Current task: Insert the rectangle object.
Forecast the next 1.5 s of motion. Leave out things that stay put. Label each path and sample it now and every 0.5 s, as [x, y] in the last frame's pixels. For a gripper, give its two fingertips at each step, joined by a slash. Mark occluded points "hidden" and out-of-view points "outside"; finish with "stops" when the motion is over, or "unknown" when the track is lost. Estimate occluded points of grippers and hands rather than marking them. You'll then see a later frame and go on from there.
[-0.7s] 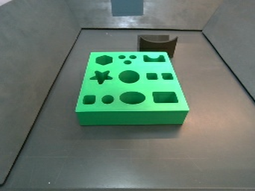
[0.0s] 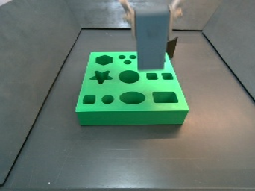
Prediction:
blue rectangular block: [152, 37] [167, 65] [167, 73] [166, 80]
robot gripper: [134, 37]/[169, 39] [150, 65]/[184, 64] [150, 73]/[182, 73] [151, 81]/[181, 81]

